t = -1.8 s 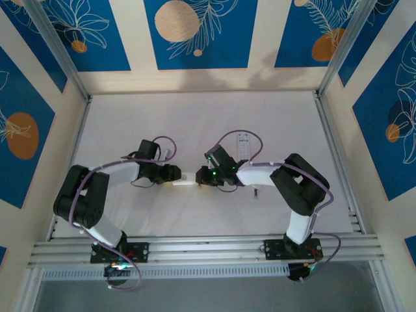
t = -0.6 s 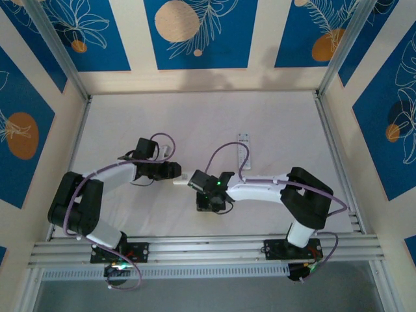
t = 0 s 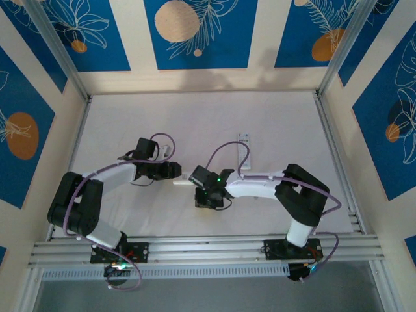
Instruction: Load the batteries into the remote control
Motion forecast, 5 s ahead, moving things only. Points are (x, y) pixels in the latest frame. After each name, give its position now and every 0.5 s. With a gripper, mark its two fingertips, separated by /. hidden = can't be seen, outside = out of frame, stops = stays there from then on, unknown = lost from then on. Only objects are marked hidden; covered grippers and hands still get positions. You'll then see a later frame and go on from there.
robot's right gripper: (200, 204)/(205, 204) (203, 201)/(204, 201) (203, 178)/(204, 178) (200, 181)/(201, 182) (198, 180)/(201, 181) (198, 179)/(202, 180) (199, 177)/(204, 178) (199, 175)/(202, 176) (199, 178)/(202, 178) stops

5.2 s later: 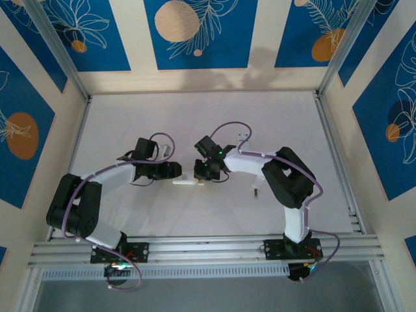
small black and copper battery: (255, 193) (255, 193) (255, 193) (255, 193) (255, 193) hidden hidden hidden hidden (225, 197) (225, 198)
robot's left gripper: (171, 174)/(181, 172) (170, 174)/(181, 173) (165, 162)/(176, 162) (165, 162)/(176, 162) (168, 161)/(178, 162) (164, 156)/(175, 160) (161, 156)/(173, 161) (161, 155)/(173, 160) (162, 156)/(174, 161) (171, 163)/(180, 182) (172, 169)/(180, 188)
robot's right gripper: (197, 177)/(199, 177) (205, 162)/(208, 162) (258, 185)/(268, 188) (253, 191)/(260, 194) (249, 191)/(250, 191) (217, 193)/(217, 193) (226, 204)/(226, 199) (219, 194)/(220, 183) (223, 175)/(236, 184) (228, 188)/(234, 198) (226, 193)/(229, 198)

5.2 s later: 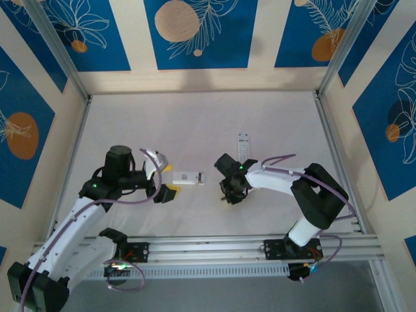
small black and copper battery: (225, 198) hidden hidden hidden hidden (202, 178) (202, 178) stops
robot's left gripper: (172, 168)/(181, 188) (166, 166)/(179, 185) (155, 168)/(171, 183) (155, 168)/(171, 183) (155, 168)/(171, 183) (152, 167)/(172, 175) (165, 173)/(178, 172) (173, 176)/(182, 176) stops
robot's right gripper: (227, 195)/(228, 198) (207, 167)/(209, 168) (202, 170)/(203, 170) (203, 172)/(205, 173) (202, 175)/(205, 175) (201, 174)/(207, 174) (203, 169)/(207, 169) (203, 173)/(206, 174) (202, 176)/(204, 176) (203, 177)/(204, 177) (204, 179)/(206, 179)

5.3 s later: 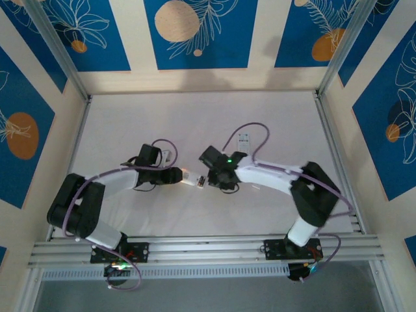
white battery cover: (258, 182) (259, 182) (259, 183) (261, 183) (233, 152) (211, 151) (210, 151) (206, 162) (198, 187) hidden (216, 184)
robot's left gripper: (172, 178)/(182, 177) (163, 157)/(178, 161) (159, 157)/(176, 168) (159, 158)/(176, 169) (184, 154)/(195, 174) (213, 134)/(217, 160) (217, 145)/(218, 160) (210, 153)/(210, 166) (204, 180)/(199, 191) (204, 177)/(198, 188) (203, 175)/(197, 187)
robot's right gripper: (216, 181)/(221, 182) (263, 165)/(278, 172) (250, 178)/(264, 182) (257, 182)/(259, 183) (232, 153)/(232, 153) (211, 152)/(211, 152) (210, 154)/(210, 154) (237, 143)/(244, 146) (247, 158)/(255, 163) stops

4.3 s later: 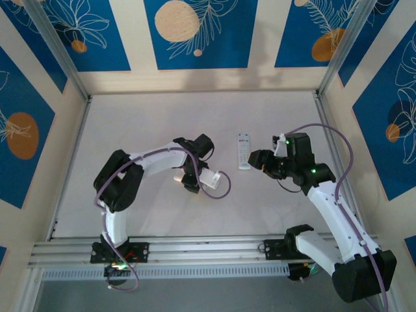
white battery cover: hidden hidden (216, 184) (216, 184) (216, 184) (215, 184) (214, 184) (213, 183) (212, 155) (210, 135) (210, 136)
robot's left gripper: (203, 179)/(198, 190) (204, 175)/(198, 187) (203, 170)/(198, 186) (167, 132)/(180, 147) (166, 138)/(182, 150) (165, 148)/(182, 156) (161, 151)/(179, 157) (162, 153)/(180, 160) (197, 128)/(205, 153) (212, 122)/(216, 145) (215, 130)/(217, 144)
robot's right gripper: (249, 159)/(257, 164) (249, 159)/(258, 165) (247, 163)/(255, 168) (211, 180)/(226, 171) (212, 191)/(222, 178) (208, 191)/(219, 179) (205, 184)/(213, 181) (209, 183)/(209, 183) (215, 132)/(215, 132) (211, 135)/(211, 135) (212, 136)/(213, 137)

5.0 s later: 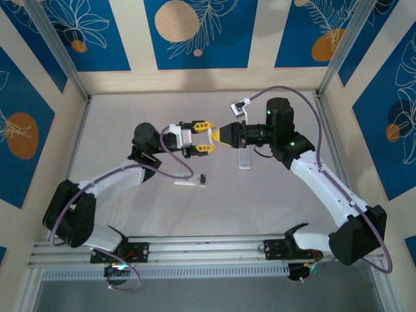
robot's left gripper: (215, 130)/(217, 144) (206, 156)/(207, 167) (205, 177)/(204, 186) (205, 176)/(203, 186) (205, 173)/(203, 183) (209, 167)/(210, 177) (205, 165)/(209, 174) (203, 167)/(208, 175) (202, 168)/(209, 178) (201, 167)/(208, 178) (199, 166)/(208, 180)
robot's right gripper: (212, 136)/(213, 137) (247, 142)/(256, 148) (249, 152)/(259, 159) (249, 154)/(259, 161) (249, 155)/(259, 162) (249, 156)/(259, 163) stops

